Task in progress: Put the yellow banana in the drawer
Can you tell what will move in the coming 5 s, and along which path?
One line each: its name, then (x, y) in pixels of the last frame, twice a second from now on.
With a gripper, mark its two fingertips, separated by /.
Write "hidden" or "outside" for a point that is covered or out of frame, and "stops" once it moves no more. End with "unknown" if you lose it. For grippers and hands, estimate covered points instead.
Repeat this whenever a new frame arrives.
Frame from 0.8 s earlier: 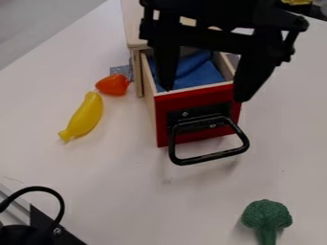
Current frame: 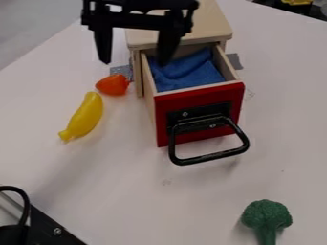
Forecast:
yellow banana: (84, 118) (84, 118) (84, 118) (80, 115) (75, 112) (68, 112) (68, 114) (73, 110) (87, 50) (121, 41) (154, 32)
black robot gripper: (106, 63)/(162, 65) (85, 84)/(136, 86) (64, 105)/(109, 107) (58, 105)/(101, 107) (52, 106)/(93, 107) (46, 115)/(85, 118) (51, 121)/(83, 124) (59, 119)/(89, 121) (71, 63)/(106, 62) (103, 52)/(141, 54) (136, 42)/(176, 46)

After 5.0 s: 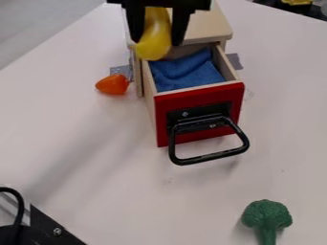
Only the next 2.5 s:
yellow banana: (154, 32) (160, 33) (165, 35) (176, 36) (191, 35) (202, 35)
black robot gripper: (136, 42)/(176, 46) (142, 43)/(180, 47) (148, 45)/(183, 49) (159, 43)/(195, 48) (173, 39)/(211, 45) (184, 36)/(224, 42)

